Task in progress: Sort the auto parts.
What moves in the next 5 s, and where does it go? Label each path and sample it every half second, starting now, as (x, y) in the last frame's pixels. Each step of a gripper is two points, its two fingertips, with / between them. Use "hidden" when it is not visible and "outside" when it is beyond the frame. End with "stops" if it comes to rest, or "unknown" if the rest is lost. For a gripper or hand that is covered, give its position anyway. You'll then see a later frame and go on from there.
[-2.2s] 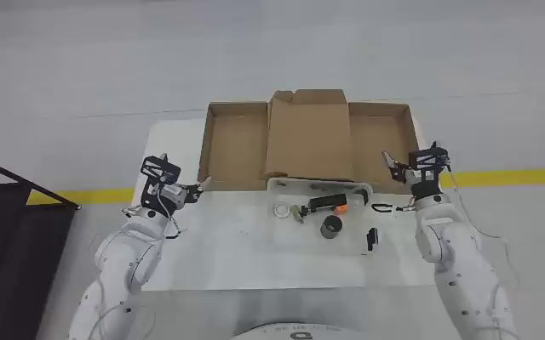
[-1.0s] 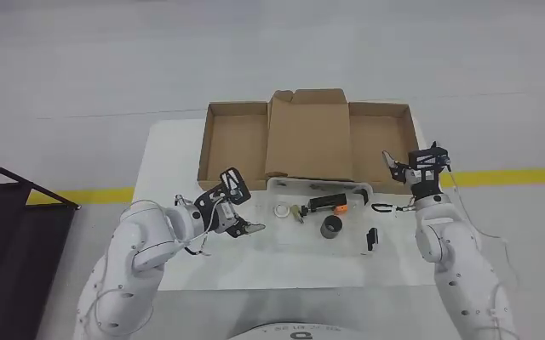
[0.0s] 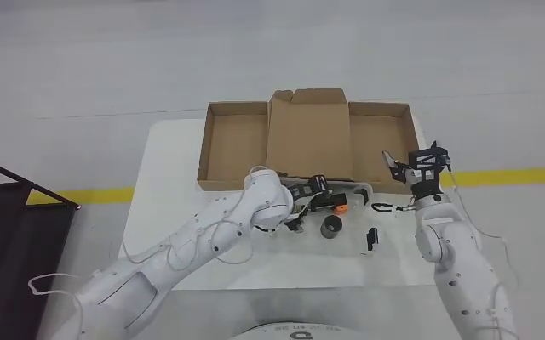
small brass fitting: (296, 213) (296, 213) (296, 213) (296, 213) (297, 213) (300, 212) (283, 191) (254, 177) (243, 171) (243, 164) (243, 156)
robot's left gripper: (288, 189)/(302, 234) (286, 191)/(298, 228) (289, 196)/(299, 231) (290, 197)/(300, 230) (293, 203)/(299, 223) (297, 205)/(300, 217) (290, 185)/(295, 198) (233, 167)/(242, 176) (231, 159)/(253, 184) (237, 151)/(266, 191) (283, 180)/(292, 235)

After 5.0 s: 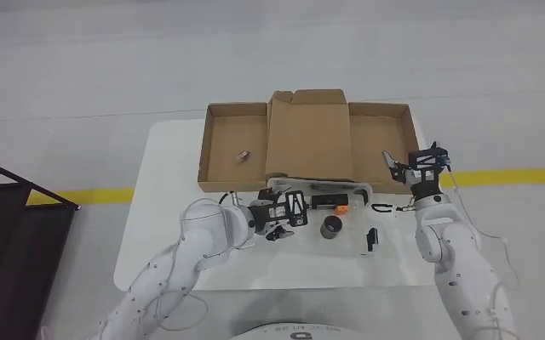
robot's left gripper: (283, 180)/(292, 235) (300, 192)/(287, 241) (299, 188)/(281, 231) (293, 193)/(283, 219) (289, 193)/(282, 212) (290, 198)/(285, 210) (292, 203)/(292, 203) (291, 200)/(283, 221) (294, 199)/(286, 221) (288, 204)/(280, 226) (289, 212)/(283, 235)

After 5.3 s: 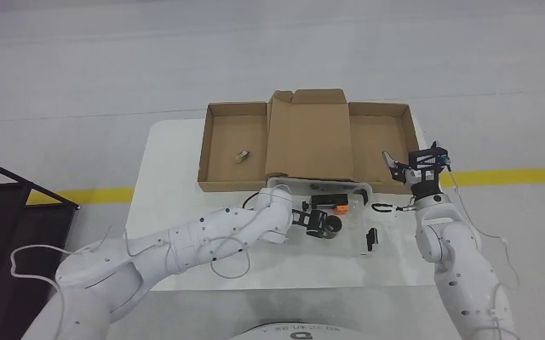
robot's left gripper: (285, 211)/(280, 233) (284, 216)/(282, 225) (291, 210)/(290, 211) (254, 159)/(254, 159) (228, 152)/(230, 155) (214, 134)/(238, 174) stops
robot's right gripper: (378, 154)/(432, 143) (378, 154)/(432, 143) (378, 154)/(432, 143) (378, 154)/(432, 143) (378, 154)/(432, 143) (378, 154)/(432, 143) (372, 157)/(426, 144) (347, 180)/(390, 152) (332, 229)/(346, 188) (328, 242)/(342, 193) (324, 245)/(337, 198)

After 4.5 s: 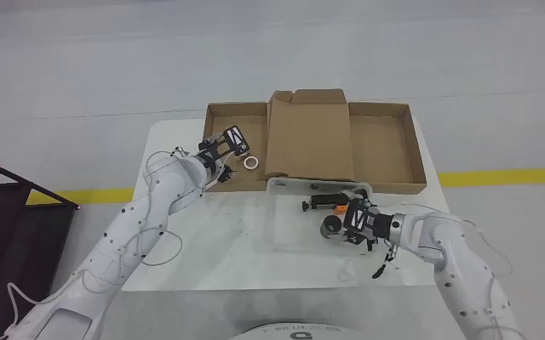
dark metal cylinder: (331, 227) (331, 227) (331, 225) (331, 225) (326, 227) (325, 225) (329, 216) (360, 197) (370, 177) (381, 139) (381, 142)
robot's right gripper: (328, 242)/(342, 193) (324, 245)/(337, 198) (322, 237)/(330, 204) (328, 245)/(336, 208) (321, 241)/(324, 216) (318, 238)/(322, 214) (323, 232)/(326, 206) (372, 204)/(374, 180) (369, 192)/(375, 170) (374, 133)/(391, 131) (373, 135)/(391, 133)

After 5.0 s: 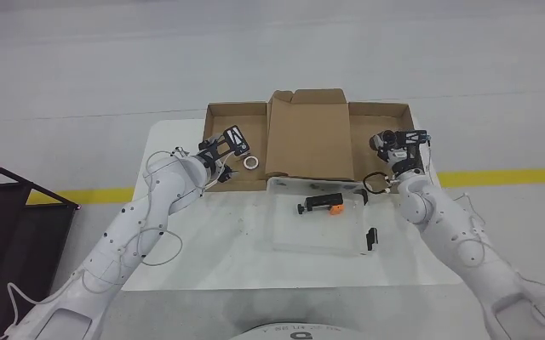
dark metal cylinder: (381, 142) (374, 146) (372, 142) (372, 142) (372, 142) (372, 142) (372, 142) (372, 142) (375, 134) stops
black and orange part: (323, 204) (323, 204) (323, 204) (323, 204) (323, 204) (323, 203) (322, 201) (322, 199) (323, 192) stops
clear plastic bin: (320, 216) (320, 216) (320, 216) (320, 216) (320, 216) (320, 215) (319, 212) (318, 210) (319, 204) stops
open cardboard box with lid: (344, 141) (344, 141) (343, 139) (343, 139) (343, 139) (343, 139) (344, 139) (344, 139) (346, 131) stops
robot's right gripper: (373, 135)/(391, 133) (369, 132)/(398, 130) (381, 132)/(409, 125) (399, 148)/(411, 130) (327, 194)/(359, 149) (313, 223)/(336, 172) (311, 225)/(333, 174) (315, 245)/(322, 192) (320, 255)/(323, 196) (327, 220)/(330, 190) (324, 219)/(334, 173)

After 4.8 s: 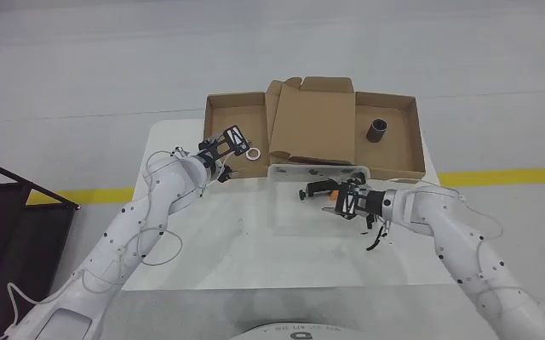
black and orange part: (324, 189) (324, 189) (324, 189) (324, 189) (322, 191) (319, 193) (318, 195) (315, 200) (315, 205) (327, 199) (340, 190)
robot's right gripper: (323, 215)/(330, 178) (324, 217)/(335, 171) (323, 224)/(330, 178) (328, 219)/(338, 173) (329, 222)/(338, 177) (327, 219)/(334, 180) (325, 220)/(332, 175) (319, 218)/(321, 187) (316, 222)/(316, 199) (325, 215)/(328, 192) (347, 192)/(355, 170)

